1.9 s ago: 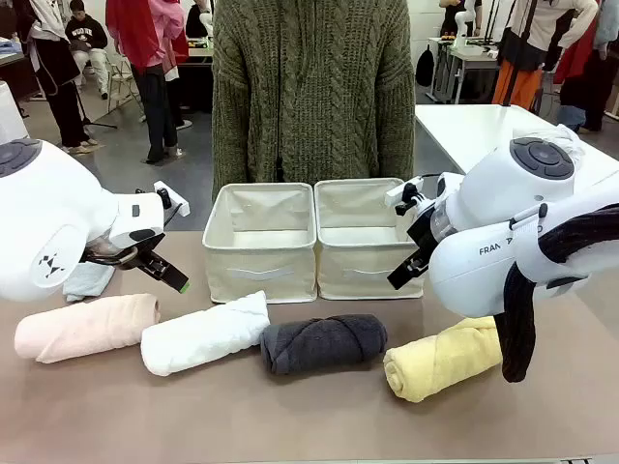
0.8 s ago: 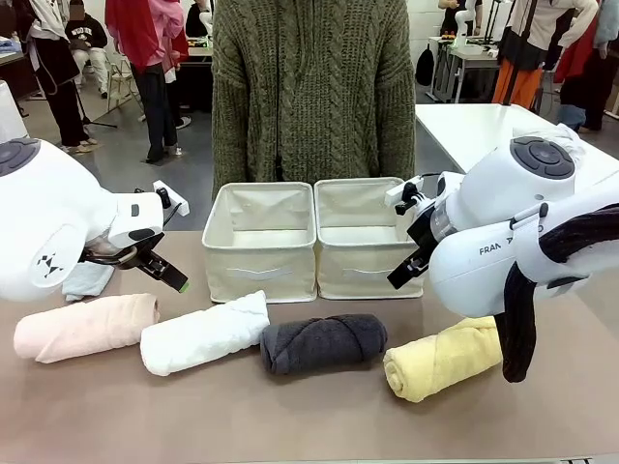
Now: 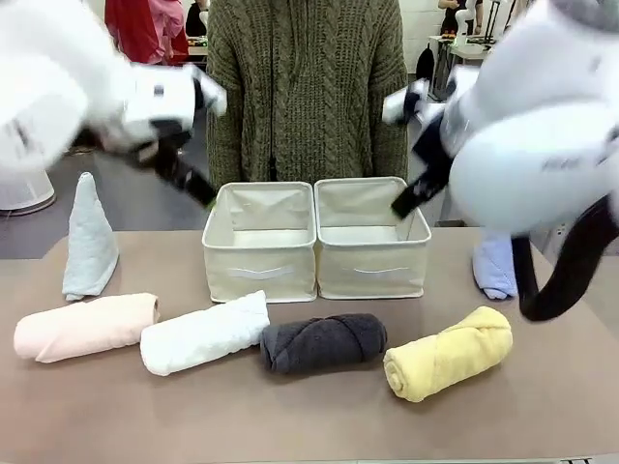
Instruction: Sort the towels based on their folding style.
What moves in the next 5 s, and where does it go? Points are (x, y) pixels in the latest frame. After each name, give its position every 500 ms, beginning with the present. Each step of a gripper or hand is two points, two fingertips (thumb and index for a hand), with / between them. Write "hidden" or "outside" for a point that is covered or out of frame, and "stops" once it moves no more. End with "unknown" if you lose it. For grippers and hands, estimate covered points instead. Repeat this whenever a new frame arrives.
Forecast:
robot's left gripper: (212, 200)/(175, 173) (186, 127)/(145, 99) (193, 131)/(152, 103) (193, 131)/(152, 103) (118, 82)/(102, 78) outside outside outside outside outside outside
robot's right gripper: (436, 184)/(399, 211) (459, 78)/(411, 112) (458, 85)/(411, 119) (458, 85)/(410, 119) (507, 30)/(467, 31) outside outside outside outside outside outside

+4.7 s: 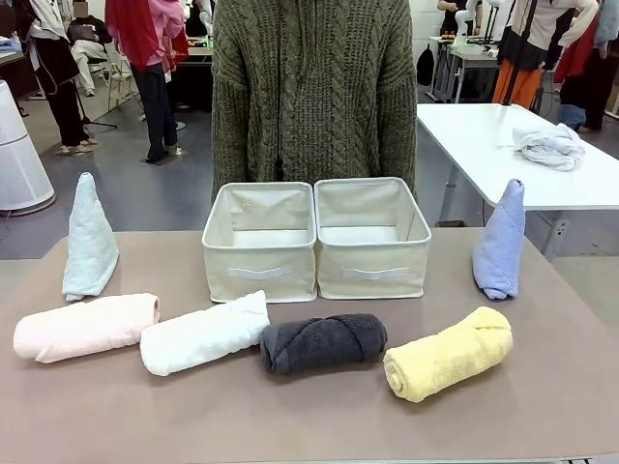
white rolled towel: (205, 334) (205, 334) (205, 334) (205, 334) (205, 334) (204, 334) (203, 334) (189, 297) (210, 191) (284, 135) (336, 139)
hand on the right: outside outside (421, 140)/(434, 146) (338, 168)/(345, 181) (233, 247)/(228, 266) (193, 294)/(182, 321) (196, 321)/(185, 355) (186, 285)/(169, 315) (205, 172)/(185, 194) (283, 114)/(264, 133) (339, 118)/(323, 138)
robot's left gripper: outside outside outside outside outside outside outside (47, 167)/(10, 147) (61, 193)/(22, 178) (60, 189)/(21, 173) (96, 195)/(59, 187)

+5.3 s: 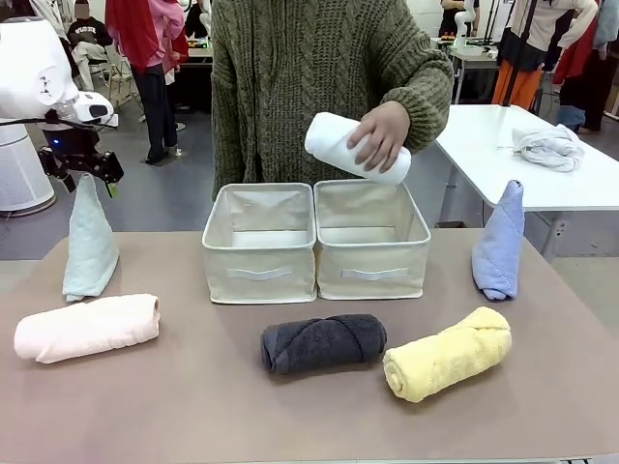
white rolled towel: (358, 148) (363, 174) (363, 202) (361, 221) stops
mint triangular folded towel: (90, 243) (90, 243) (90, 243) (90, 243) (78, 232) (30, 211) (2, 208) (14, 194) (34, 189) hidden hidden
hand on the left: outside outside (312, 147)/(323, 166) (320, 153)/(325, 176) (324, 157)/(327, 181) outside outside (224, 184)/(219, 192) (203, 120)/(192, 133) (157, 179)/(142, 204) (106, 272)/(87, 311)
hand on the right: (363, 128)/(348, 147) (367, 146)/(355, 175) (361, 178)/(357, 210) (354, 202)/(349, 232) (351, 209)/(343, 236) (379, 175)/(377, 191) (409, 187)/(415, 195) outside outside outside outside
robot's left gripper: (113, 196)/(75, 191) (112, 204)/(72, 199) (103, 201)/(73, 196) (95, 203)/(84, 201) (92, 200)/(85, 198) (11, 139)/(5, 135) outside outside (66, 130)/(65, 125) outside outside

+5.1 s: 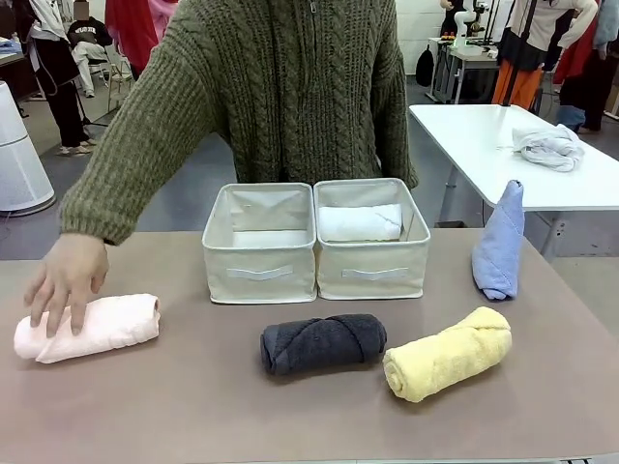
pink rolled towel: (87, 328) (88, 330) (127, 239) (166, 149) (260, 113) (354, 76) (373, 140) (366, 184) (366, 213) (367, 223) (367, 226)
mint triangular folded towel: hidden hidden hidden hidden hidden (27, 153) (26, 153) (38, 145) (125, 121) (230, 128) (232, 150)
hand on the left: (96, 291)/(76, 333) (104, 309)/(85, 349) (133, 222)/(114, 260) (162, 135)/(143, 171) (251, 103)/(250, 131) (340, 72)/(357, 92) (364, 130)/(377, 154) (361, 170)/(368, 197) (361, 198)/(363, 228) (369, 208)/(366, 239) (376, 213)/(370, 242)
hand on the right: outside outside outside outside outside (417, 199)/(422, 214) (411, 179)/(410, 190) (405, 179)/(409, 190) stops
robot's left gripper: outside outside outside outside outside (20, 92)/(16, 85) (24, 97)/(20, 91) (26, 96)/(22, 90) (142, 61)/(143, 53) (246, 89)/(250, 82) (246, 103)/(250, 96)

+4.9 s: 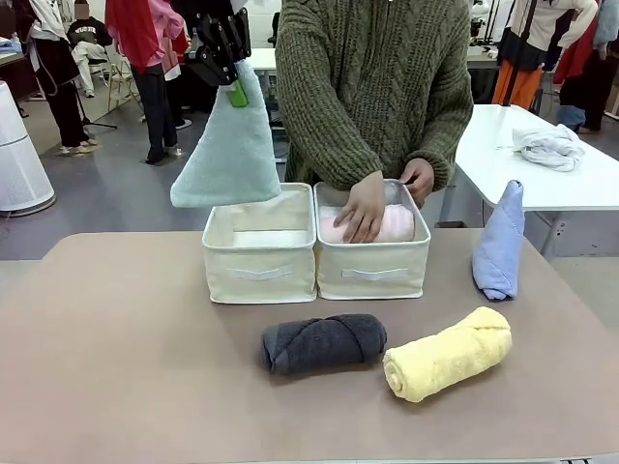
mint triangular folded towel: (230, 147) (237, 164) (244, 181) (256, 195) (266, 210) (268, 228) (271, 240) (273, 247) stops
hand on the left: (375, 213)/(369, 242) (377, 214)/(372, 242) (378, 216)/(374, 242) (380, 207)/(376, 231) (370, 164)/(369, 181) (303, 164)/(300, 174) outside outside outside outside outside
hand on the right: (400, 181)/(406, 190) (403, 181)/(408, 191) (406, 181)/(409, 191) (412, 191)/(415, 203) (420, 211)/(425, 222) outside outside outside outside outside (402, 161)/(401, 171)
robot's left gripper: (244, 102)/(249, 96) (248, 104)/(252, 98) (260, 139)/(264, 133) (272, 160)/(275, 155) (283, 173)/(285, 168) (283, 202)/(285, 198) (280, 222)/(281, 218) (284, 240)/(285, 236) (285, 241)/(287, 230) (283, 243)/(287, 222) (269, 226)/(275, 203)

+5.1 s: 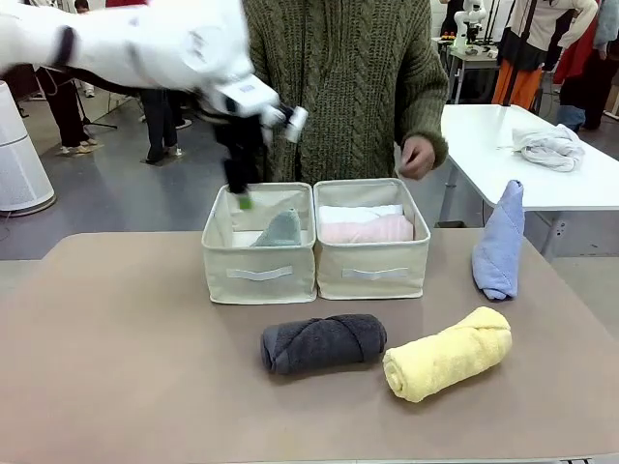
dark gray rolled towel: (323, 343) (323, 343) (323, 343) (323, 343) (323, 343) (323, 342) (323, 336) (318, 265) (346, 228) (369, 205) (372, 233)
hand on the right: (402, 161)/(401, 171) (380, 120)/(381, 134) (326, 176)/(335, 197) (301, 268)/(304, 306) (305, 322)/(304, 359) (307, 331)/(306, 364) (307, 325)/(304, 357) (315, 251)/(308, 283) (342, 207)/(333, 241) (363, 180)/(355, 214) (363, 213)/(361, 244)
robot's left gripper: (253, 212)/(261, 189) (103, 195)/(123, 170) (75, 200)/(94, 173) (70, 197)/(91, 171) outside outside outside outside stops
robot's right gripper: outside outside outside outside outside outside outside outside (543, 162)/(527, 154) outside outside

